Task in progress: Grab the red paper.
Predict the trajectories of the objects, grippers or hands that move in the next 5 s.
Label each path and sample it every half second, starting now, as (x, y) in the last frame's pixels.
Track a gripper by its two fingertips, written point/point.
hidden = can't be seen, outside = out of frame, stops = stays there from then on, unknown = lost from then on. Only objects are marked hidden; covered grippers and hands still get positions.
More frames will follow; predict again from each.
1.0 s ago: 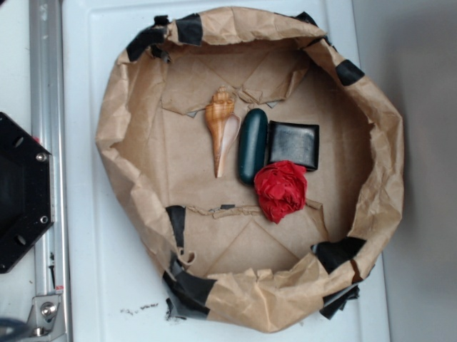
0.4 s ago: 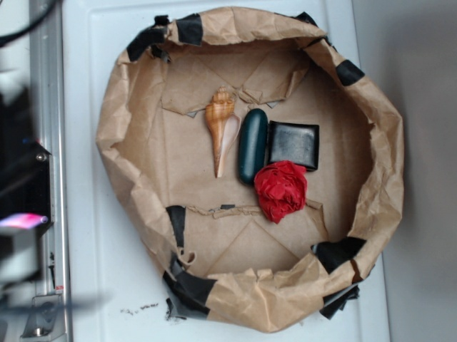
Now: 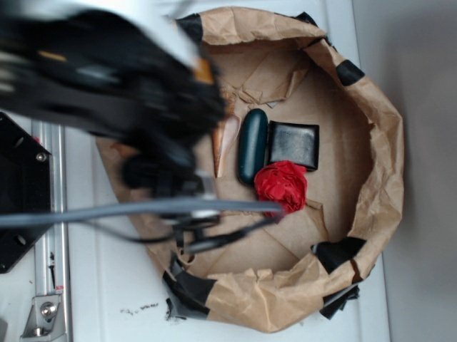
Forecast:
crumpled red paper: (281, 190) (281, 190) (281, 190) (281, 190) (281, 190) (281, 190) (281, 190) (280, 190) (276, 192) (254, 193) (248, 194)
black leather wallet: (293, 145) (293, 145) hidden hidden hidden hidden hidden hidden hidden (316, 145) (316, 145)
robot's right gripper: (188, 105)/(204, 188) (275, 152)/(283, 220) (307, 186)/(305, 244) (291, 200)/(286, 246) (263, 208)/(259, 237) (265, 202)/(264, 234) (273, 169)/(288, 235) (283, 177)/(297, 240) (278, 189)/(287, 249) (261, 186)/(271, 242) (252, 191)/(261, 243)

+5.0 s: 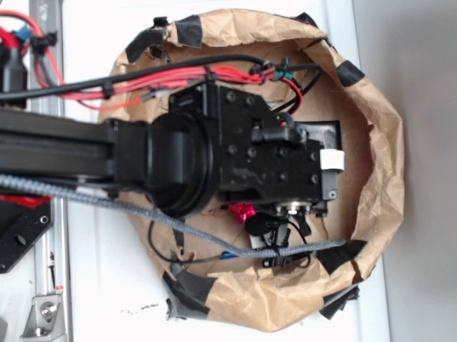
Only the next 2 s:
crumpled red paper: (248, 194) (232, 199) (237, 172) (244, 162) (248, 160)
robot's right gripper: (252, 191)/(261, 243) (246, 191)/(254, 242) (263, 173)/(268, 222) (273, 161)/(278, 209) (276, 162)/(281, 208)

